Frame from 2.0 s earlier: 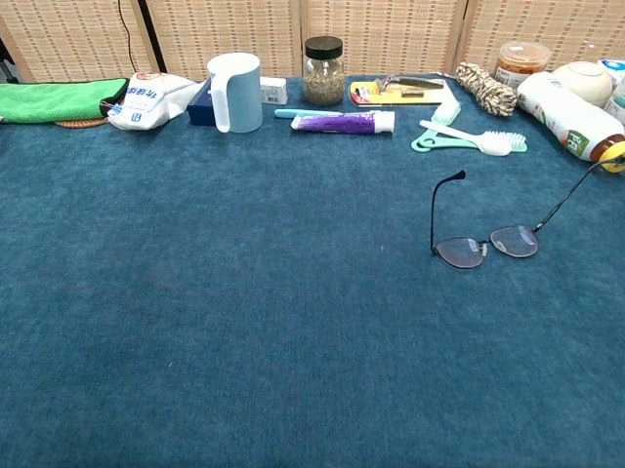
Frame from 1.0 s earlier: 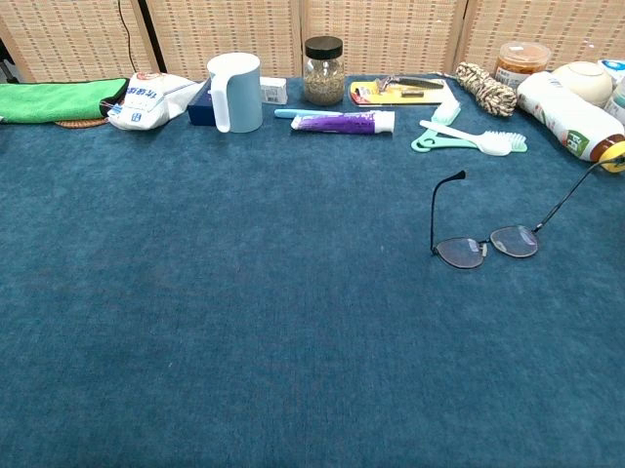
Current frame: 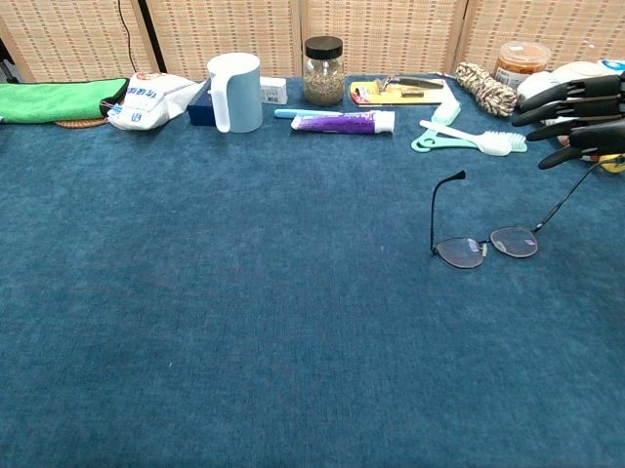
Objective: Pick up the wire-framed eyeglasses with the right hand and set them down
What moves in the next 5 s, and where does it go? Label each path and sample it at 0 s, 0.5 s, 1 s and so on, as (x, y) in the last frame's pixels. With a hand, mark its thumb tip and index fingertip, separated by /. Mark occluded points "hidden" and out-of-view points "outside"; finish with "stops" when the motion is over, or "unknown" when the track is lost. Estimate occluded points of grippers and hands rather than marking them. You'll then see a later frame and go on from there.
wire-framed eyeglasses: (503, 227) (503, 233) (510, 244) (507, 274) (504, 286) (504, 286) (504, 286) (504, 286) (504, 286) (502, 289) (498, 289)
right robot hand: (570, 139)/(539, 167) (563, 173)/(529, 205) (615, 239)/(551, 262) (603, 323)/(539, 331) (589, 347)/(524, 335) (618, 287)/(534, 208) (622, 279)/(547, 209) (608, 296)/(530, 226) (592, 304)/(514, 240) (582, 310)/(510, 253) (564, 311)/(510, 266)

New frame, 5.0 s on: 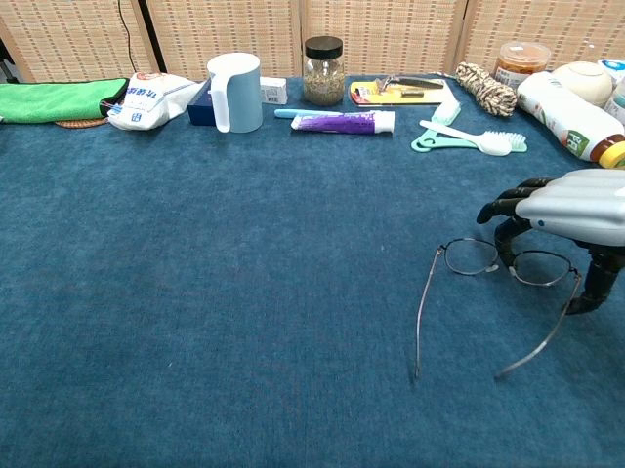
wire-framed eyeglasses: (498, 289) (489, 285) (481, 270) (486, 273) (493, 286) (493, 286) (493, 286) (493, 286) (495, 283) (505, 271) (518, 259)
right robot hand: (564, 311)/(510, 266) (527, 294)/(507, 259) (515, 266)/(508, 237) (521, 264)/(515, 234) (553, 260)/(508, 216) (555, 231)/(489, 160) (508, 265)/(424, 161) (459, 319)/(369, 211) (449, 325)/(367, 222) (474, 307)/(395, 213) (504, 287)/(427, 196)

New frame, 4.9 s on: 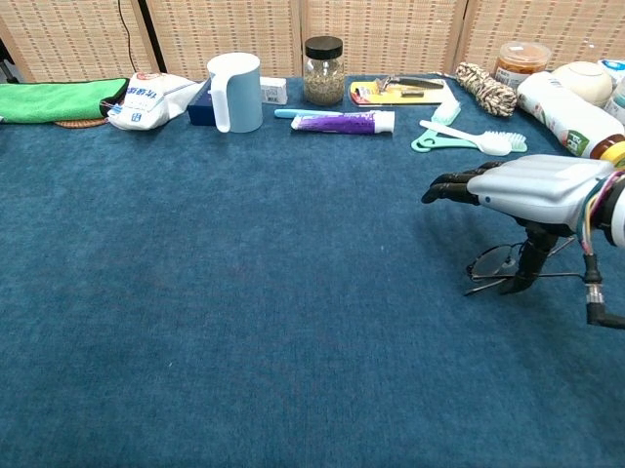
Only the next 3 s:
wire-framed eyeglasses: (522, 261) (506, 250) (493, 244) (496, 246) (496, 246) (499, 251) (502, 257)
right robot hand: (499, 292)/(422, 201) (524, 266)/(446, 176) (522, 234)/(453, 149) (501, 217)/(442, 131) (484, 223)/(438, 134) (482, 231)/(443, 144) (482, 229)/(444, 139)

